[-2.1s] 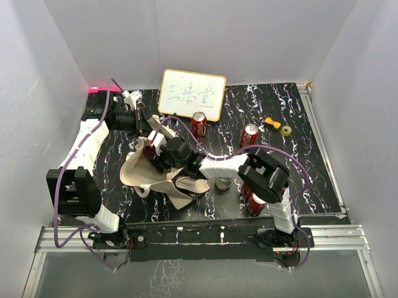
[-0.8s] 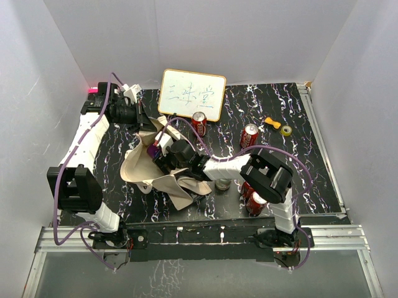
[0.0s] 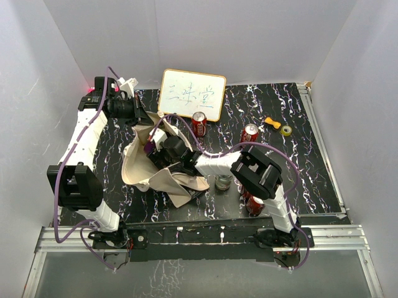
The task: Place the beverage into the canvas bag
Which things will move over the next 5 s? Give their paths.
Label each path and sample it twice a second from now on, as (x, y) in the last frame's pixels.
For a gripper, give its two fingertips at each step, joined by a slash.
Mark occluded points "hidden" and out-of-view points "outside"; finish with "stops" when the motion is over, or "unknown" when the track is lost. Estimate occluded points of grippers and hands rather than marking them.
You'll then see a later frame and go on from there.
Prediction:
canvas bag: (162, 163) (162, 162) (161, 161) (164, 157) (167, 153) (168, 151) (168, 149) (168, 146) stops
purple soda can: (152, 150) (152, 149) (151, 149) (152, 149) (154, 149) (154, 149) (153, 138) (150, 130) (155, 118) (165, 110) (172, 112)
robot's left gripper: (153, 123)/(154, 123) (153, 122)/(153, 121) (152, 118)/(152, 118) (151, 117)/(151, 117) (150, 115)/(151, 115) (150, 114)/(150, 113) (149, 111)/(150, 111) (148, 108)/(149, 108) (147, 103)/(151, 102) (145, 84)/(158, 88) (149, 84)/(157, 109)
robot's right gripper: (155, 161)/(166, 148) (159, 163)/(170, 150) (157, 162)/(168, 151) (157, 160)/(166, 149) (158, 158)/(167, 148) (158, 157)/(167, 147) (157, 147)/(167, 137) (154, 141)/(164, 130) (155, 131)/(165, 120) (166, 119)/(178, 109) (175, 121)/(184, 112)

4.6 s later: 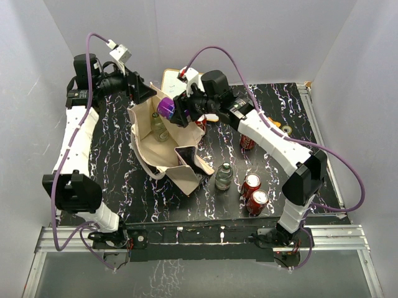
purple soda can: (169, 109) (172, 113) (173, 115) (172, 114) (170, 106) (166, 99) (163, 93) (164, 95) (166, 103) (160, 117) (156, 129)
robot's left gripper: (144, 80)/(157, 92) (161, 94)/(164, 121) (173, 104)/(169, 131) (176, 110)/(175, 129) (167, 101)/(175, 115) (162, 96)/(171, 109) (164, 96)/(172, 109) (161, 95)/(171, 111) (130, 96)/(147, 105) (132, 106)/(144, 109) (136, 113)/(139, 114)
robot's right gripper: (170, 119)/(181, 110) (174, 123)/(183, 113) (172, 123)/(179, 114) (173, 122)/(180, 113) (169, 108)/(180, 96) (165, 100)/(176, 89) (162, 99)/(169, 92) (161, 99)/(169, 91) (166, 103)/(176, 94) (156, 119)/(164, 107) (154, 131)/(160, 118)

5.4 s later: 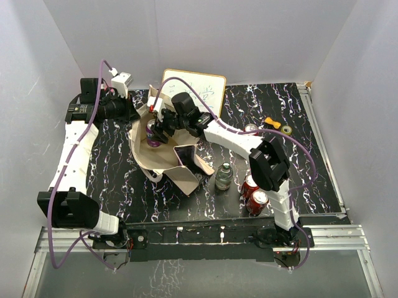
canvas bag: (167, 144) (168, 143) (166, 140) (167, 138) (167, 138) (167, 137) (167, 136) (166, 135) stops
robot's left gripper: (139, 117)/(140, 117) (143, 120)/(144, 121) (144, 116)/(145, 116) (146, 108)/(147, 108) (148, 109)/(149, 109) (149, 107)/(150, 107) (147, 106)/(148, 105) (146, 105)/(147, 105) stops
robot's right gripper: (151, 137)/(156, 123) (150, 143)/(153, 130) (149, 140)/(152, 126) (153, 138)/(156, 124) (151, 138)/(154, 123) (153, 141)/(155, 126) (151, 138)/(154, 124) (150, 137)/(154, 123) (148, 137)/(153, 120) (146, 134)/(153, 117) (146, 123)/(155, 106)

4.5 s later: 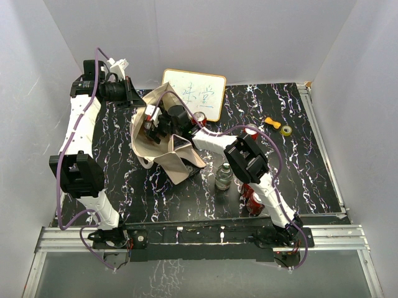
canvas bag: (165, 134) (165, 132) (165, 130) (165, 130) (165, 130) (167, 130) (168, 131) (170, 136) (169, 138) stops
robot's left gripper: (146, 105)/(147, 104) (145, 103)/(146, 103) (142, 100)/(143, 99) (138, 93)/(146, 90) (138, 79)/(150, 84) (154, 106)/(162, 115) (163, 134)/(165, 146) (161, 151)/(163, 161) (161, 153)/(162, 164) (159, 155)/(162, 168) (160, 147)/(164, 160)
robot's right gripper: (146, 134)/(153, 117) (146, 124)/(155, 106) (149, 113)/(160, 95) (171, 95)/(189, 78) (188, 115)/(203, 105) (182, 119)/(187, 116) (190, 113)/(191, 112) (197, 131)/(198, 130) (198, 139)/(199, 138) (199, 148)/(200, 146) (199, 144)/(200, 138)

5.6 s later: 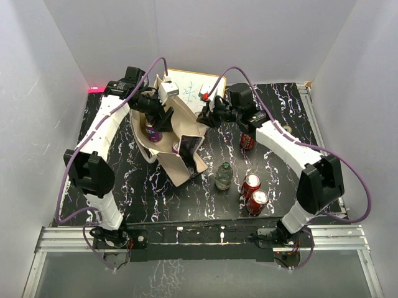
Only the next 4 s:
red cola can: (249, 137) (249, 137) (249, 137) (249, 137) (249, 137) (249, 137) (249, 136) (227, 99) (176, 88)
robot's left gripper: (166, 118)/(173, 131) (165, 102)/(176, 115) (150, 73)/(170, 85) (148, 74)/(168, 85) (148, 74)/(168, 86) (147, 72)/(167, 84) (145, 72)/(166, 84) (135, 80)/(157, 89) (118, 92)/(138, 93)
robot's right gripper: (197, 120)/(198, 116) (198, 111)/(210, 96) (242, 106)/(264, 99) (245, 128)/(266, 122) (240, 135)/(260, 130) (242, 136)/(259, 133) (243, 132)/(257, 129) (220, 94)/(234, 88) (168, 89)/(179, 76)

